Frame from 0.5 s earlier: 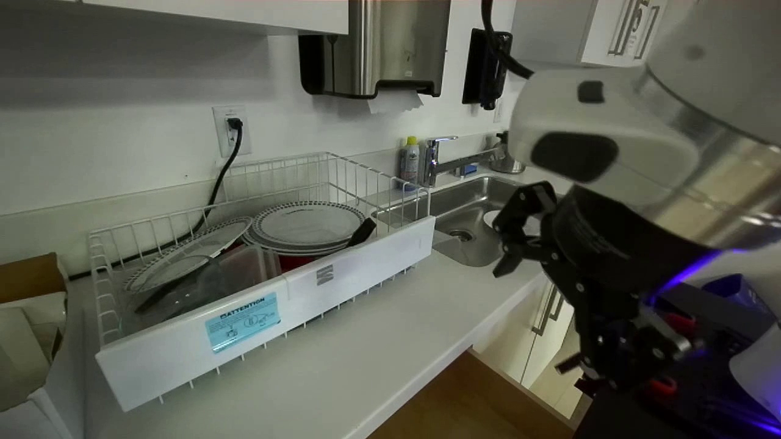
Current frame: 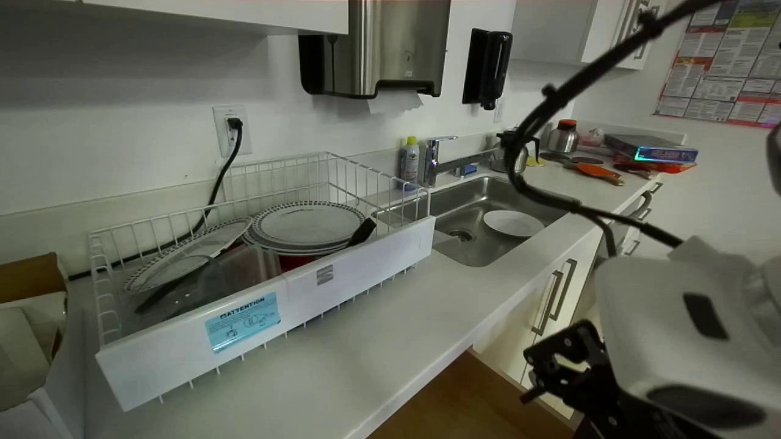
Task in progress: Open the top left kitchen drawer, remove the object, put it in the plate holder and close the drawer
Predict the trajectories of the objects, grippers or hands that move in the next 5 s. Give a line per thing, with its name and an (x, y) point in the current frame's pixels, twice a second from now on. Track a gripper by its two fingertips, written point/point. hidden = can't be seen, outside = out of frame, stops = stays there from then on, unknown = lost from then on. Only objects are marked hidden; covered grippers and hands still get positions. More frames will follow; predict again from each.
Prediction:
gripper: (530, 405)/outside outside outside outside outside outside outside outside outside outside outside

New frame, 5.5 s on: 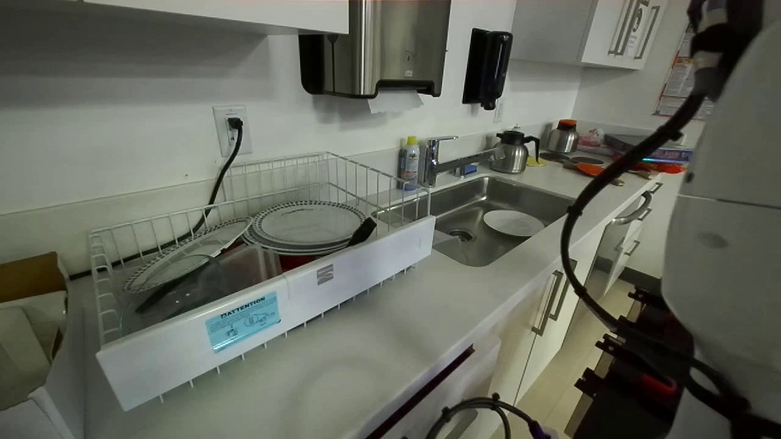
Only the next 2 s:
wooden drawer with white front: (439, 402) (423, 400) stops
gripper: outside (384, 424)/(384, 424) outside outside outside

